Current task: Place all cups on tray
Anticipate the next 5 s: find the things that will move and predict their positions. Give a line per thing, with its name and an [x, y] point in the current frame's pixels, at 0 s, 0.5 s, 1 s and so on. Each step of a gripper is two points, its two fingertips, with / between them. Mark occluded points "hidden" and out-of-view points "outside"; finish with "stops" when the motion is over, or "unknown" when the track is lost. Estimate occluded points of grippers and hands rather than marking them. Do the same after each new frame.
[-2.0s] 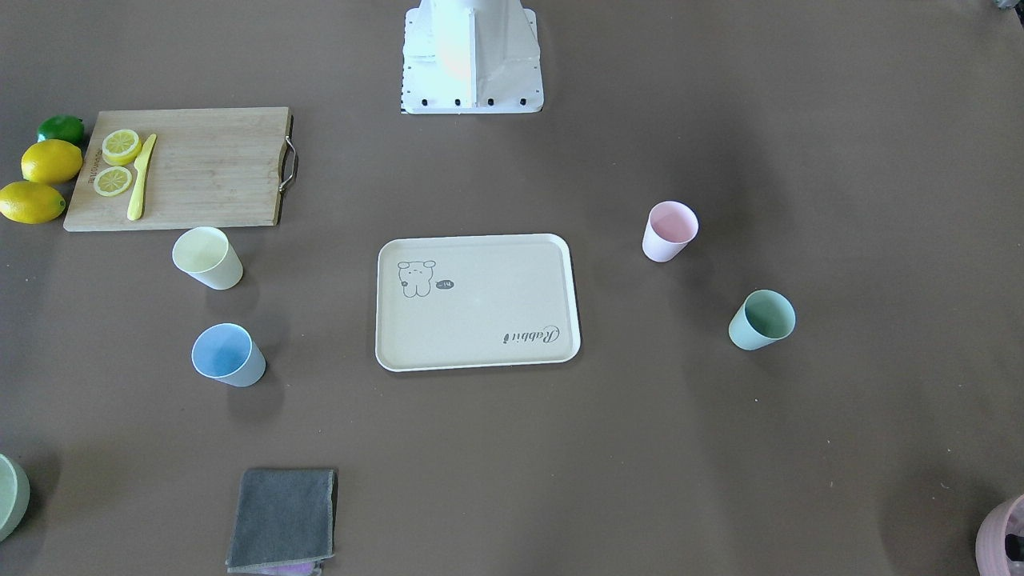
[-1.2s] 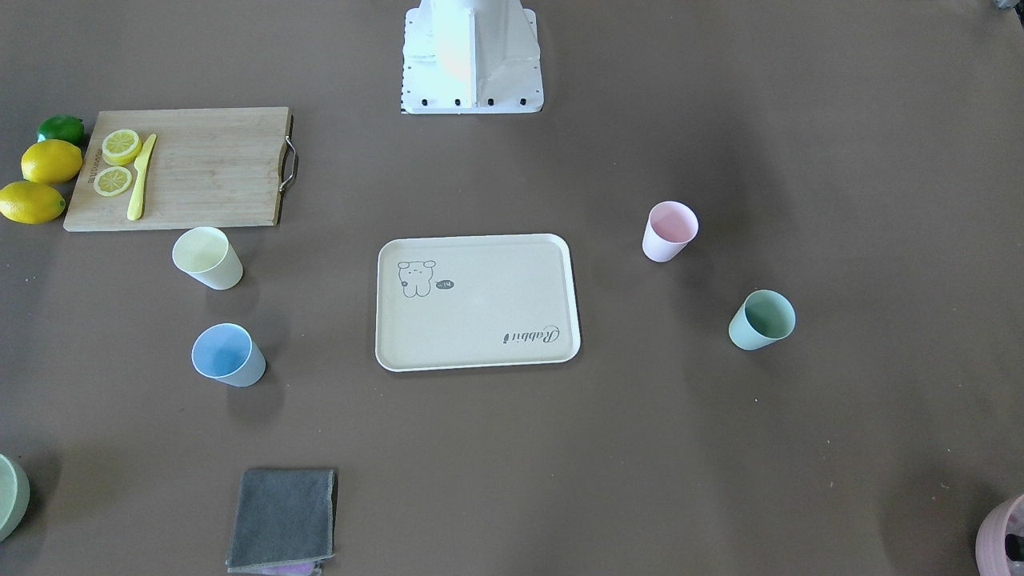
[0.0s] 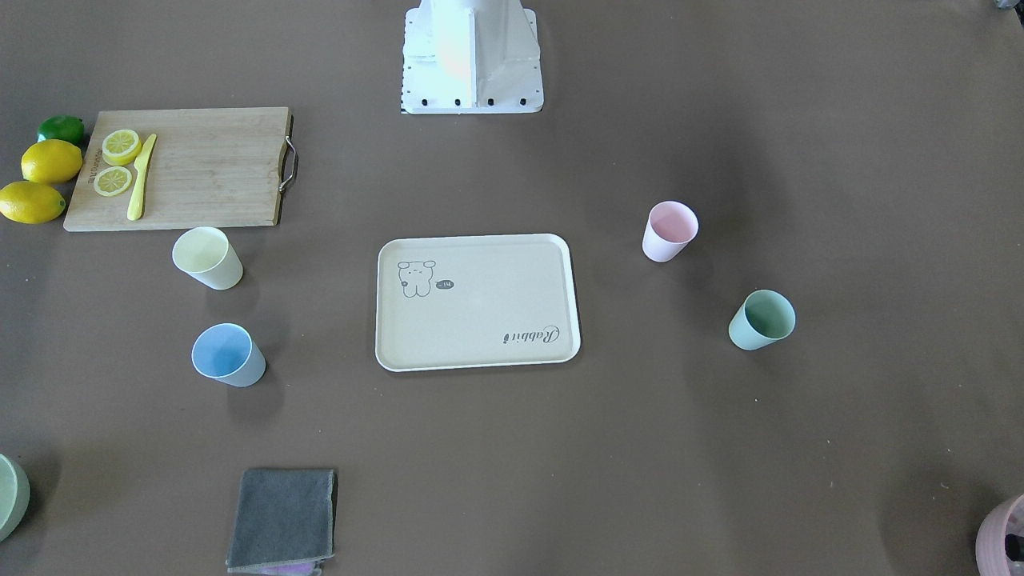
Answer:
robot's right gripper: outside outside outside outside outside outside [87, 253]/[23, 267] [178, 251]/[117, 261] [188, 243]/[129, 251] [202, 241]/[145, 248] [203, 250]/[150, 255]

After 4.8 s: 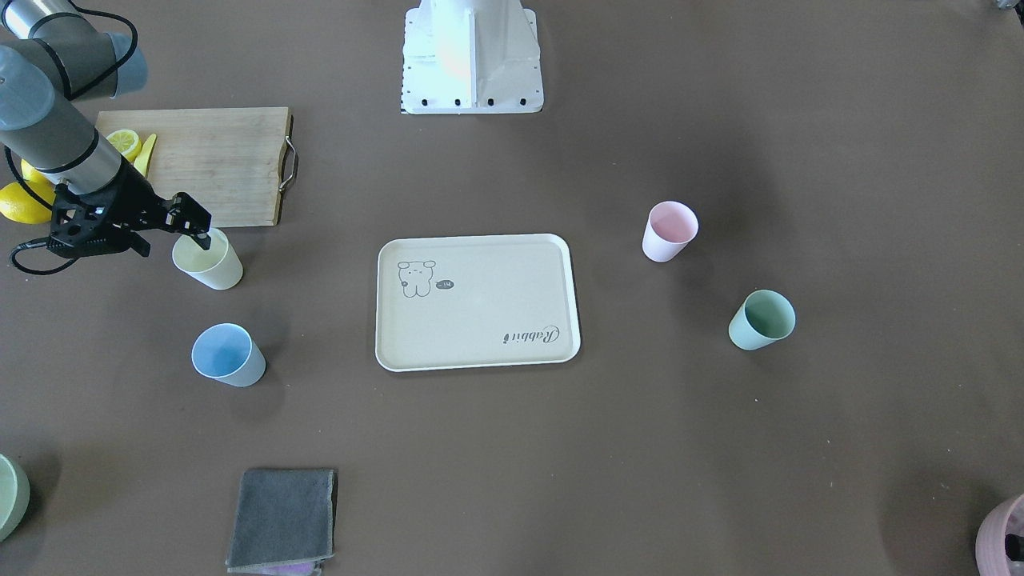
cream cup: [208, 258] [208, 258] [232, 256] [296, 253] [361, 250] [403, 249] stops
robot's left gripper: outside outside outside outside outside outside outside outside outside/[971, 251] [861, 219]/[806, 220] [749, 220]/[696, 220]
robot's right gripper: [206, 245]/[149, 252] [202, 255]/[161, 258] [206, 258]/[205, 258] [247, 250]/[244, 250] [345, 247]/[343, 247] [384, 254]/[382, 254] [389, 256]/[387, 256] [402, 254]/[379, 256] [400, 242]/[341, 246] [321, 253]/[255, 255] [257, 267]/[188, 271]

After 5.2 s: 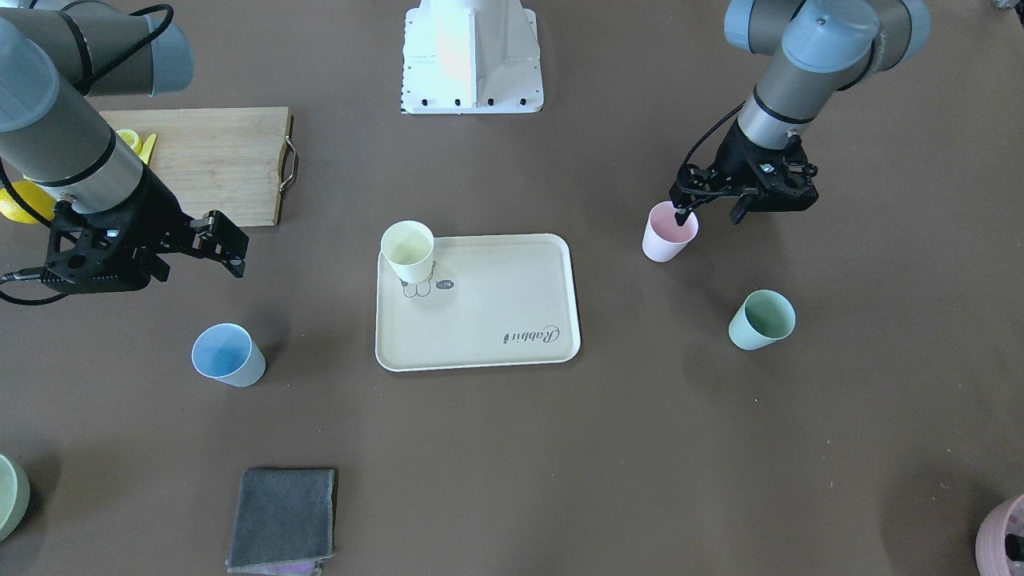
pink cup: [670, 230] [670, 230] [670, 230] [662, 226] [654, 222] [633, 224] [588, 235] [542, 247] [526, 251] stops
robot's left gripper: [730, 222]/[678, 222] [719, 233]/[671, 233] [708, 240]/[664, 238] [703, 239]/[668, 238] [684, 235]/[682, 235] [645, 224]/[643, 224] [571, 248]/[569, 248] [548, 254]/[546, 254] [562, 247]/[529, 249] [611, 242]/[556, 243] [658, 240]/[602, 241]
robot's right gripper: [241, 271]/[171, 275] [228, 273]/[158, 277] [217, 277]/[146, 280] [209, 276]/[138, 279] [207, 274]/[136, 277] [202, 270]/[131, 274] [201, 272]/[130, 276] [203, 273]/[132, 276] [197, 277]/[125, 281] [184, 318]/[109, 325] [225, 344]/[156, 354]

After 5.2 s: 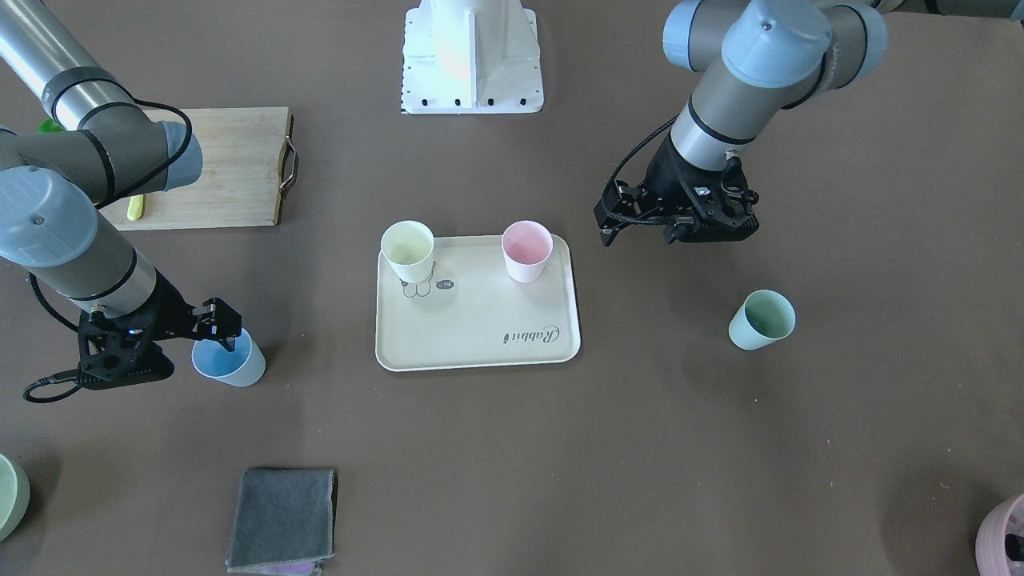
blue cup: [229, 355] [229, 355] [234, 354] [289, 336] [344, 318] [384, 310] [396, 316] [408, 323] stops
robot's left gripper: [662, 240]/[605, 241] [664, 241]/[607, 242] [664, 241]/[607, 243] [665, 241]/[607, 242] [685, 249]/[627, 249] [751, 262]/[691, 259] [766, 263]/[706, 260] [771, 264]/[711, 262] [820, 266]/[758, 260] [857, 298]/[795, 292] [850, 323]/[791, 317]
robot's right gripper: [229, 345]/[162, 356] [225, 352]/[162, 362] [219, 360]/[193, 364] [220, 337]/[218, 337] [287, 305]/[285, 305] [373, 319]/[371, 319] [389, 328]/[387, 328] [393, 327]/[390, 328] [404, 313]/[354, 316] [372, 294]/[305, 296] [341, 292]/[272, 293]

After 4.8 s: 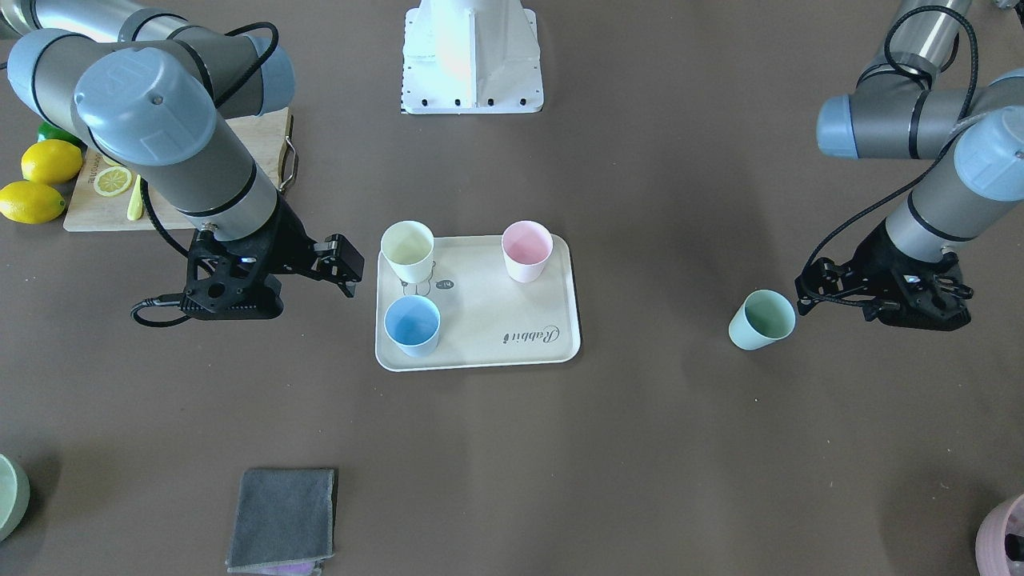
green cup: [762, 320] [762, 320] [762, 320] [744, 319] [680, 314] [613, 307] [541, 298] [539, 305] [541, 311] stops
robot's left gripper: [858, 316]/[798, 309] [825, 330]/[769, 323] [807, 330]/[762, 325] [775, 323]/[774, 323] [742, 322]/[741, 322] [614, 303]/[613, 303] [561, 298]/[560, 298] [559, 304]/[558, 304] [563, 317]/[561, 317] [598, 312]/[562, 312] [765, 289]/[701, 286]
robot's right gripper: [350, 291]/[282, 292] [334, 294]/[265, 295] [324, 298]/[254, 298] [307, 298]/[237, 297] [290, 301]/[220, 300] [258, 306]/[187, 306] [235, 302]/[162, 304] [232, 300]/[160, 303] [232, 300]/[160, 303] [220, 300]/[148, 302] [110, 288]/[36, 294]

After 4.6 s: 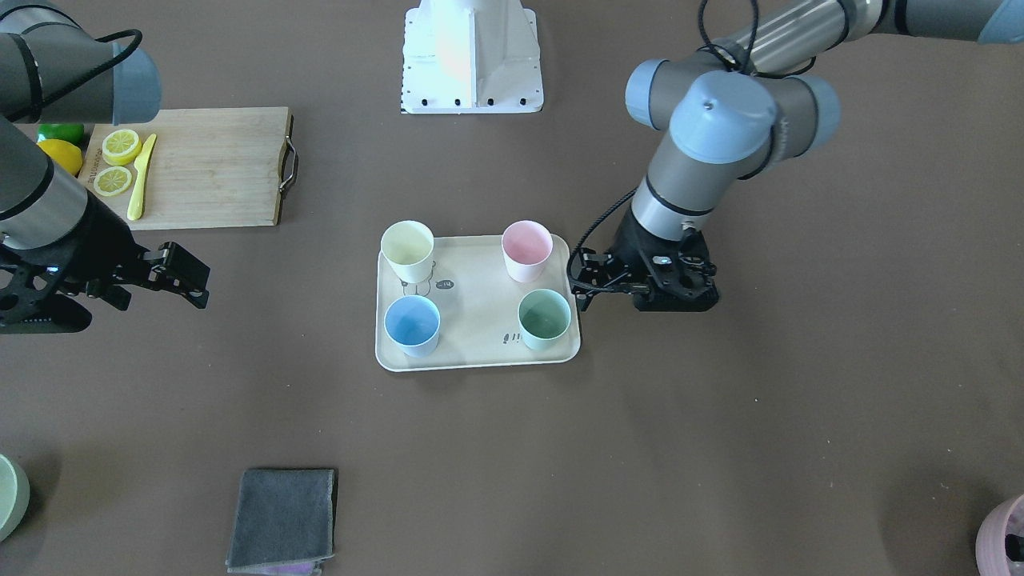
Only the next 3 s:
robot's left gripper: [628, 307]/[582, 306] [815, 290]/[749, 285] outside/[980, 289] outside outside outside outside
robot's right gripper: [205, 300]/[133, 303] [61, 281]/outside outside outside outside stops

